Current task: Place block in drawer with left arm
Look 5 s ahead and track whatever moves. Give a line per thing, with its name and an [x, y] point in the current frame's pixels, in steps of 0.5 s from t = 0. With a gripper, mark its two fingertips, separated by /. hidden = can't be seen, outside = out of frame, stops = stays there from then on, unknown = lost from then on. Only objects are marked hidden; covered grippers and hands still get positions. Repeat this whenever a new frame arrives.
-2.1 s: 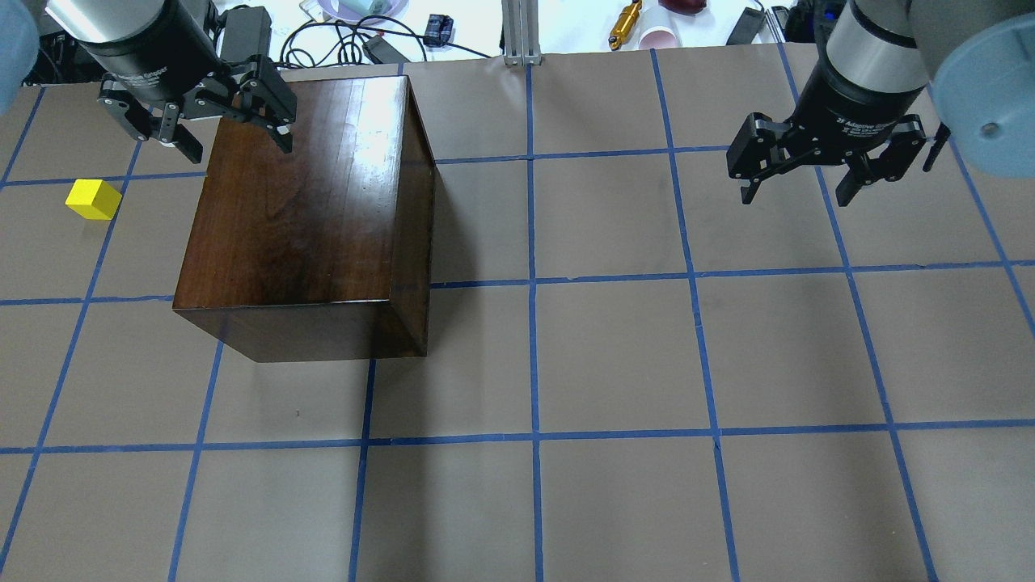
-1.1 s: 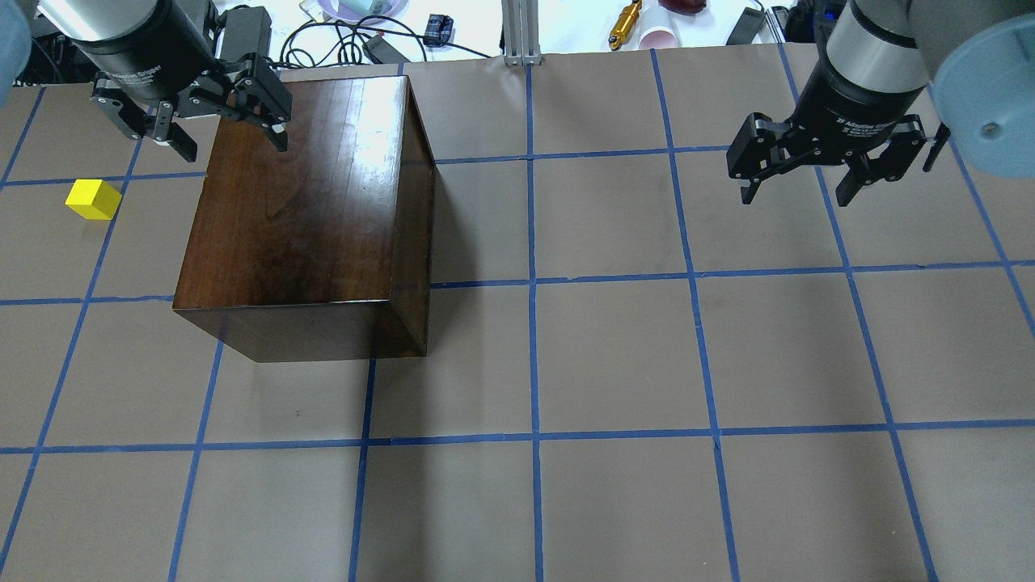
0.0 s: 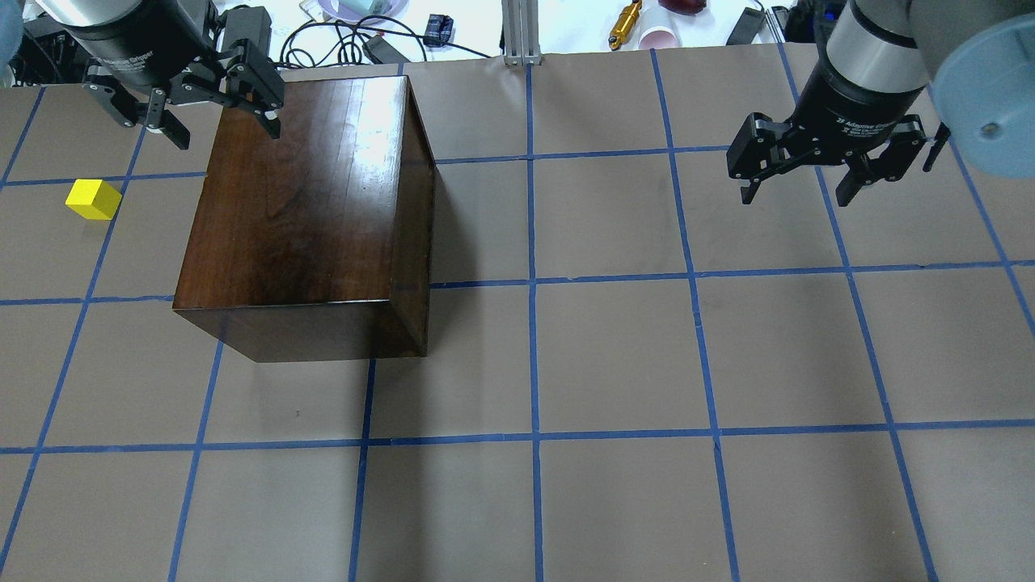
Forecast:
wooden drawer: [294, 217] [294, 217] [294, 217] [294, 217] [294, 217] [294, 217] [294, 217] [294, 217] [288, 217] [265, 218] [236, 220]
robot's left gripper: [190, 141]/[274, 131] [153, 130]/[231, 118] [118, 135]/[186, 128] [113, 158]/[174, 151] [126, 186]/[178, 176] [156, 204]/[197, 194] [175, 224]/[214, 213] [182, 231]/[219, 220] [175, 229]/[209, 221] [140, 231]/[178, 225] [103, 233]/[143, 230]

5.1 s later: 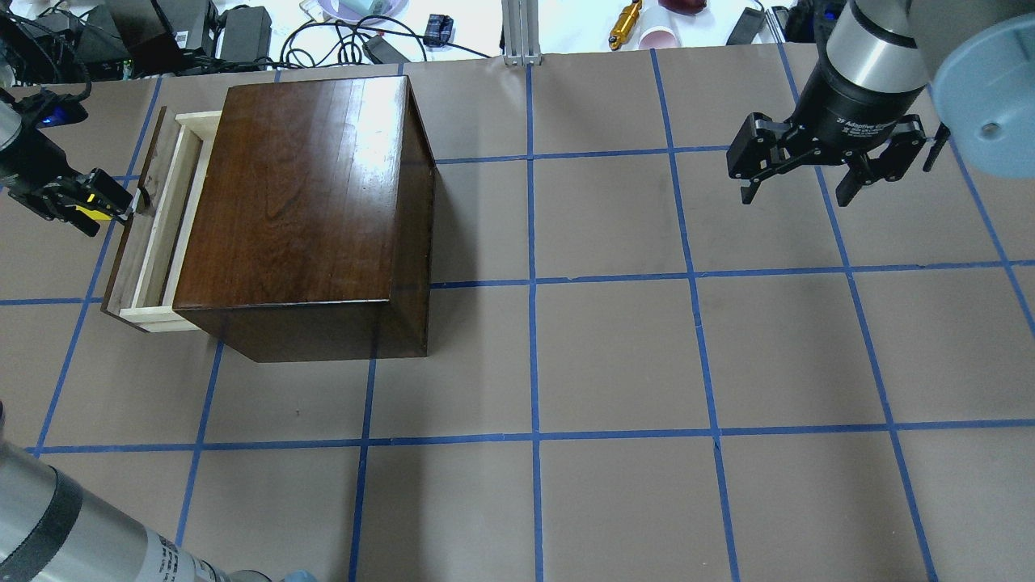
yellow block: [94, 199] [94, 199] [94, 199] [94, 199] [94, 199] [94, 199] [94, 199] [94, 199] [94, 199] [84, 194] [65, 186]
robot's left gripper: [99, 234]/[139, 230] [77, 237]/[119, 235] [56, 219]/[100, 217] [38, 194]/[83, 194] [29, 187]/[76, 187] [43, 191]/[87, 191] [58, 200]/[100, 200] [69, 205]/[107, 206] [75, 207]/[108, 208] [81, 209]/[106, 210] [67, 201]/[94, 202]

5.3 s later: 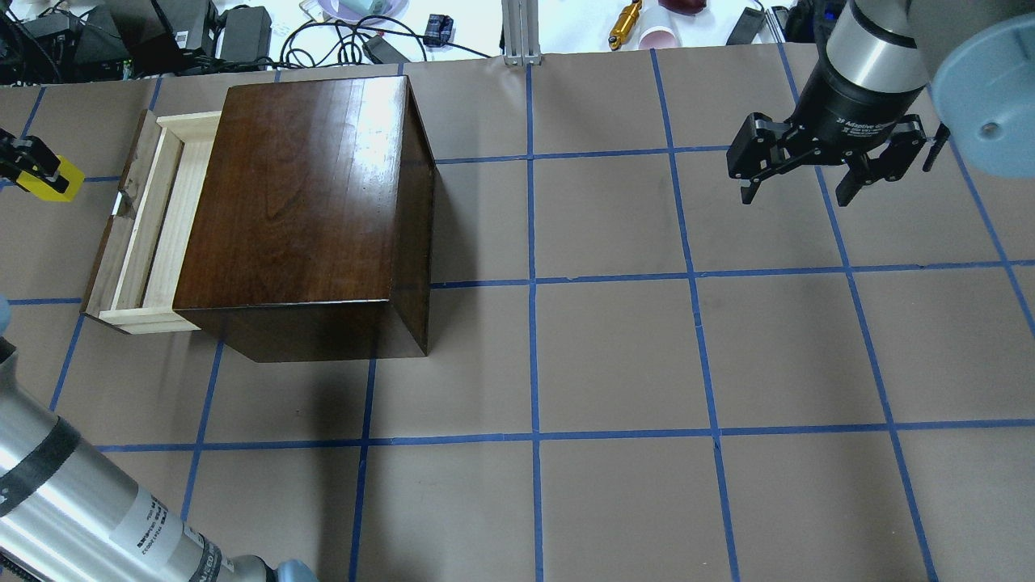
yellow block: [52, 179] [31, 181] [56, 183] [118, 187] [157, 204] [173, 219] stops
robot's left gripper: [36, 188]/[65, 189] [6, 191]/[38, 192] [36, 194]/[71, 193] [105, 200]/[143, 196] [144, 219]/[180, 214] [169, 232]/[203, 227] [143, 222]/[201, 214] [105, 202]/[172, 191] [63, 186]/[141, 175] [83, 186]/[168, 178] [186, 190]/[273, 178]

